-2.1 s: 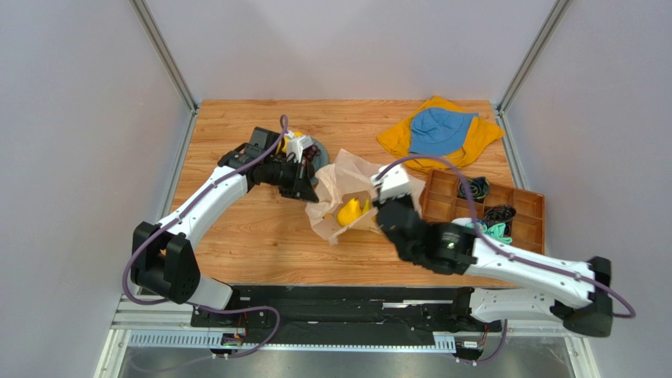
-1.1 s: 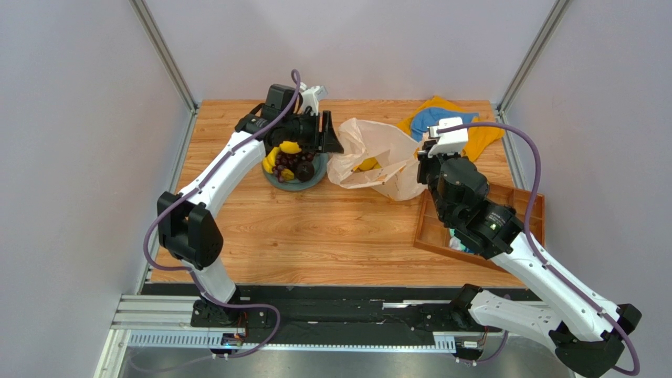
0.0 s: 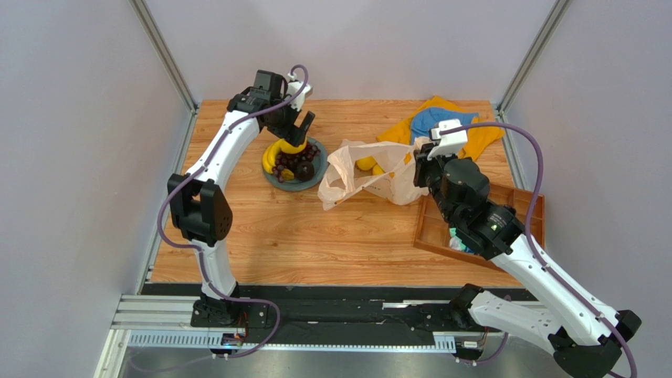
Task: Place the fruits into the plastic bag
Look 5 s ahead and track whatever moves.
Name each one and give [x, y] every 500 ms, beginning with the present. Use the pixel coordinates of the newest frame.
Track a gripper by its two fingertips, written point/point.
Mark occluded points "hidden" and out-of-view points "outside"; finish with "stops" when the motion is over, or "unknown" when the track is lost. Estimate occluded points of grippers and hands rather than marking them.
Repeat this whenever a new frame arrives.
yellow lemon: [293, 143] [293, 143] [293, 143] [293, 143] [295, 138] [300, 121] [333, 128] [376, 169] [369, 167] [365, 186] [365, 188]
robot's left gripper: [280, 127]/[302, 141] [277, 132]/[297, 141] [282, 136]/[300, 144] [285, 139]/[301, 146] [289, 140]/[301, 145] [282, 114]/[296, 120] [322, 124]/[334, 139] [365, 163]/[372, 179] [355, 161]/[367, 173] stops

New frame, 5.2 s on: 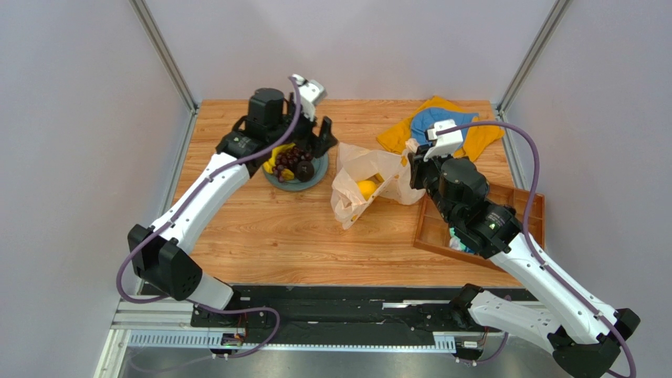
bunch of yellow bananas: [278, 154] [278, 154] [278, 154] [278, 153] [277, 150] [272, 147] [274, 150] [275, 149] [281, 138] [355, 156] [360, 175]
robot's left gripper: [318, 125]/[338, 142] [264, 142]/[285, 146] [260, 145]/[280, 147] [264, 151]/[278, 152] [265, 151]/[276, 152] [258, 145]/[268, 148] [263, 144]/[271, 148] [266, 143]/[273, 147] [268, 129]/[274, 133] [344, 145]/[348, 151] [348, 169]/[353, 173]

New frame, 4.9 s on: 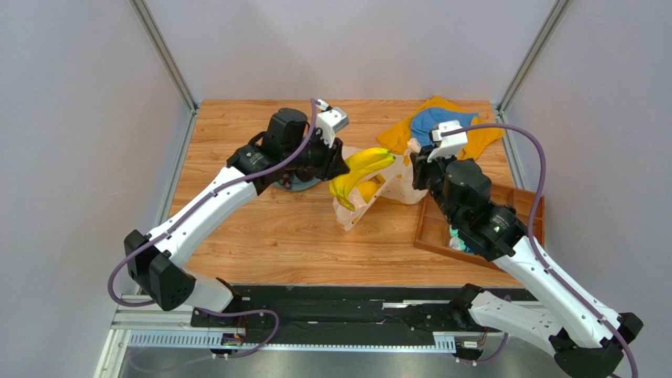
banana-print plastic bag: [376, 183] [378, 186] [380, 184] [377, 188] [376, 186] [376, 184] [376, 184] [376, 184] [378, 184] [384, 172] [384, 168]
bunch of yellow bananas: [358, 173] [365, 181] [376, 170] [367, 184] [362, 194] [362, 195] [362, 195] [362, 195] [363, 197] [369, 181] hidden
robot's left gripper: [345, 165]/[350, 170] [353, 174]/[358, 177] [365, 163]/[371, 166] [364, 159]/[384, 166] [341, 164]/[364, 173] [324, 205]/[342, 210] [327, 212]/[340, 213] [330, 213]/[341, 213] [340, 208]/[346, 208] [348, 185]/[348, 185] [350, 120]/[350, 120]
robot's right gripper: [413, 154]/[413, 154] [413, 155]/[413, 155] [407, 160]/[407, 160] [404, 163]/[404, 163] [406, 162]/[406, 162] [407, 162]/[407, 162] [408, 161]/[408, 161] [408, 162]/[408, 161] [407, 162]/[407, 162] [415, 154]/[415, 154] [444, 114]/[445, 114]

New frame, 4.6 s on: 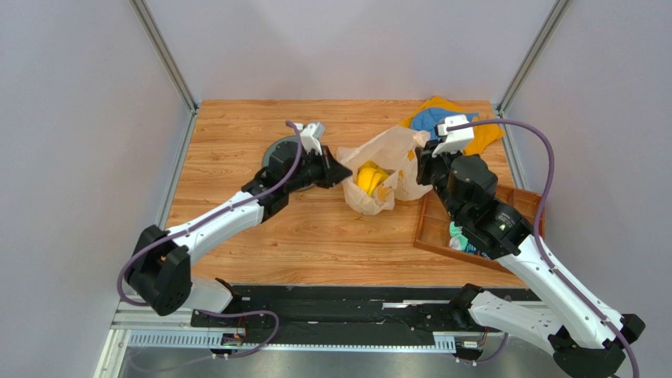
bunch of dark red grapes: hidden [294, 162] [294, 162] [294, 162] [294, 162] [294, 162] [294, 162] [294, 162] [288, 161] [280, 157] [275, 146]
robot's left gripper: [351, 172]/[351, 172] [350, 122]/[350, 122] [350, 142]/[351, 142] [303, 125]/[327, 131] [258, 154]/[279, 152] [270, 159]/[283, 158] [275, 160]/[285, 160] [281, 162]/[287, 162] [282, 160]/[283, 160] [272, 146]/[272, 146] [263, 129]/[263, 129]
robot's right gripper: [418, 148]/[418, 148] [445, 115]/[445, 115] [441, 128]/[441, 128] [440, 131]/[440, 131] [440, 133]/[440, 133] stops

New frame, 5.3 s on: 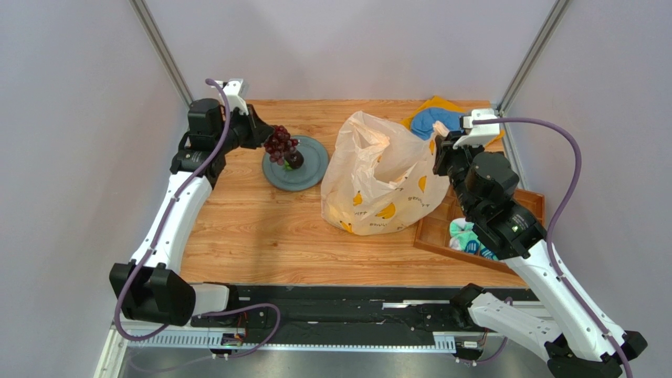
banana-print plastic bag: [381, 176] [381, 176] [382, 178] [382, 180] [383, 185] [385, 190] [385, 190] [385, 188] [385, 187] [385, 185] [384, 176]
bunch of dark red grapes: [280, 144] [326, 142] [369, 143] [385, 147] [393, 155] [406, 164] hidden hidden hidden hidden hidden
robot's left gripper: [273, 129]/[273, 129] [324, 126]/[324, 126] [373, 117]/[373, 117] [380, 129]/[380, 129] [407, 147]/[407, 147] [420, 146]/[420, 146] [412, 181]/[412, 181] [393, 151]/[412, 169] [374, 151]/[397, 169] [377, 167]/[377, 167] [349, 161]/[349, 161]

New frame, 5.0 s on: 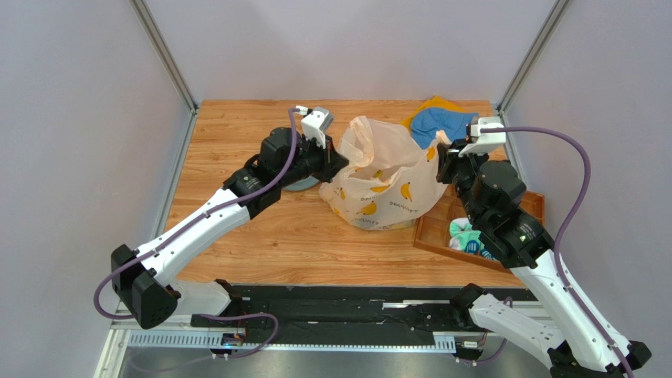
dark purple mangosteen: hidden hidden [285, 156] [285, 156] [284, 157] [284, 158] [286, 155] [285, 142] [318, 119] [382, 120] [390, 148]
robot's left gripper: [349, 161]/[349, 161] [321, 151]/[345, 161] [247, 133]/[275, 131] [262, 145]/[286, 143] [270, 153]/[293, 151] [276, 157]/[296, 154] [281, 158]/[297, 156] [279, 156]/[295, 154] [306, 108]/[325, 114] [380, 111]/[397, 128] [385, 139]/[401, 153]

